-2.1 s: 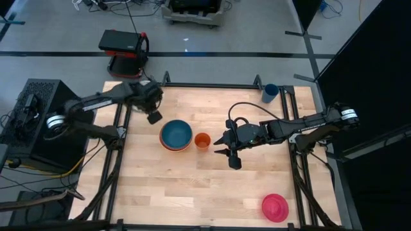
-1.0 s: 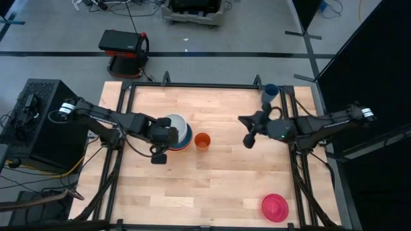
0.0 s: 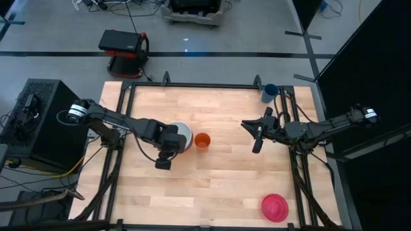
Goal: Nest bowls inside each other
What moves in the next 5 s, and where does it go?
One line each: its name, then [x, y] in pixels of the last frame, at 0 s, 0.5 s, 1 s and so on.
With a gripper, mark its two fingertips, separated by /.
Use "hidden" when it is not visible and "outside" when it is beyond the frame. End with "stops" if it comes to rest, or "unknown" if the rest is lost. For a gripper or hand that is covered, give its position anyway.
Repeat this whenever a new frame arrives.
robot's left gripper: [174, 152]/[174, 152] [175, 149]/[175, 151] [176, 145]/[175, 151] [185, 149]/[183, 157] stops
robot's right gripper: [241, 124]/[242, 122] [241, 124]/[242, 123] [241, 126]/[242, 122] [247, 156]/[247, 152] [262, 180]/[262, 178] [268, 191]/[269, 187] [275, 194]/[278, 189] [276, 194]/[279, 189] [271, 199]/[273, 193] stops

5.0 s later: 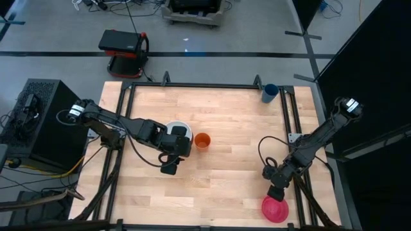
pink bowl: [275, 209] [275, 209] [273, 201] [257, 192] [222, 152] [194, 134] [182, 130] [181, 131] [179, 134] stops
robot's left gripper: [186, 151]/[184, 159] [186, 151]/[184, 159] [187, 151]/[185, 158] [181, 142]/[180, 148] [168, 127]/[169, 132] [162, 126]/[162, 131] [157, 126]/[158, 131] [158, 127]/[159, 132] [158, 127]/[159, 132] [162, 131]/[163, 136] [166, 139]/[166, 145]
robot's right gripper: [273, 197]/[275, 192] [274, 196]/[276, 190] [276, 194]/[277, 190] [252, 182]/[252, 182] [217, 143]/[217, 143] [192, 124]/[192, 124] [181, 121]/[181, 121] [183, 122]/[183, 122] [183, 124]/[183, 121] [194, 126]/[195, 121] [205, 133]/[206, 129]

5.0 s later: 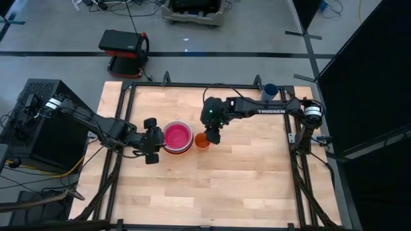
robot's left gripper: [166, 139]/[166, 145] [166, 139]/[167, 145] [166, 139]/[167, 145] [167, 139]/[167, 145] [167, 139]/[168, 145] [167, 139]/[168, 145] [167, 139]/[168, 145] [167, 139]/[168, 145] [167, 140]/[168, 145] [171, 145]/[171, 153] [175, 152]/[175, 153]

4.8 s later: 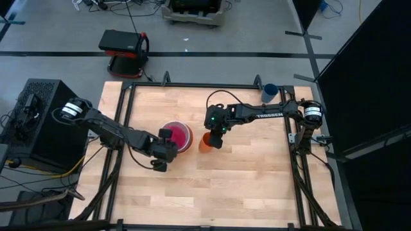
white bowl: [175, 136] [179, 137] [185, 137] [193, 138] [198, 138] stops
pink bowl: [173, 136] [179, 136] [185, 136] [192, 137] [197, 137] stops
orange bowl: [177, 138] [181, 139] [186, 140] [194, 140] [199, 141] stops
orange cup: [207, 142] [215, 140] [223, 137] [228, 135] [229, 135] [229, 135] [228, 139] [226, 142] [224, 139] stops
robot's left gripper: [173, 149]/[172, 154] [179, 153]/[179, 154] [185, 153]/[184, 154] [191, 153]/[191, 154] [195, 152]/[194, 156] [197, 145]/[195, 155] [199, 140]/[197, 151] [199, 140]/[197, 150] [199, 140]/[197, 150] [198, 140]/[196, 150] [195, 138]/[193, 148]
robot's right gripper: [210, 135]/[210, 135] [216, 133]/[216, 133] [227, 128]/[227, 128] [235, 129]/[235, 129] [236, 129]/[236, 129] [237, 130]/[237, 130] [238, 135]/[238, 135] [233, 136]/[233, 136] [230, 137]/[230, 135] [228, 137]/[229, 133] [225, 135]/[227, 130]

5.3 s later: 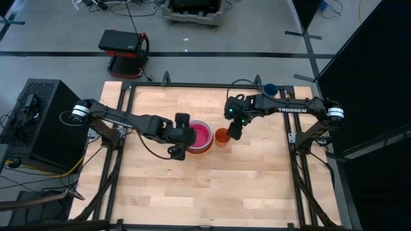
blue cup: [270, 93] [270, 93] [270, 93] [270, 93] [270, 93] [270, 94] hidden [216, 102] [197, 134] [197, 157] [197, 164]
robot's left gripper: [192, 132]/[190, 141] [185, 114]/[185, 124] [180, 106]/[180, 115] [183, 104]/[183, 114] [183, 104]/[184, 113] [182, 105]/[182, 114] [180, 104]/[180, 114] [168, 103]/[168, 113] [165, 115]/[164, 125] [170, 124]/[165, 134] [175, 134]/[169, 143]
robot's right gripper: [231, 128]/[234, 123] [246, 105]/[249, 101] [257, 95]/[261, 91] [262, 93]/[268, 89] [265, 98]/[270, 95] [265, 97]/[266, 97] [250, 91]/[250, 91] [217, 109]/[217, 109] [206, 139]/[206, 139] [208, 159]/[208, 159] [210, 164]/[210, 164]

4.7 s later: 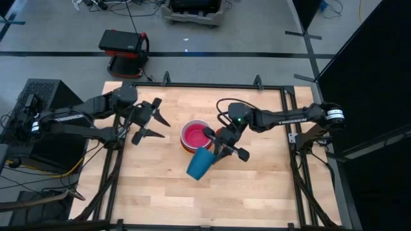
blue cup: [200, 163] [195, 165] [194, 167] [193, 168] [192, 166] [191, 167] [188, 170] [186, 173] [185, 175] [186, 174] [187, 170]
robot's left gripper: [170, 127]/[165, 136] [180, 137]/[174, 145] [188, 144]/[181, 151] [190, 147]/[183, 154] [191, 148]/[184, 155] [192, 151]/[185, 158] [191, 156]/[184, 161] [191, 157]/[184, 163] [191, 157]/[184, 163] [191, 156]/[184, 162] [189, 153]/[182, 160]
robot's right gripper: [212, 164]/[212, 164] [207, 166]/[207, 166] [203, 167]/[203, 167] [202, 167]/[202, 167] [200, 166]/[200, 166] [198, 170]/[198, 170] [193, 175]/[193, 175] [193, 174]/[193, 174] [194, 172]/[194, 172] [195, 171]/[195, 171] [196, 167]/[196, 167]

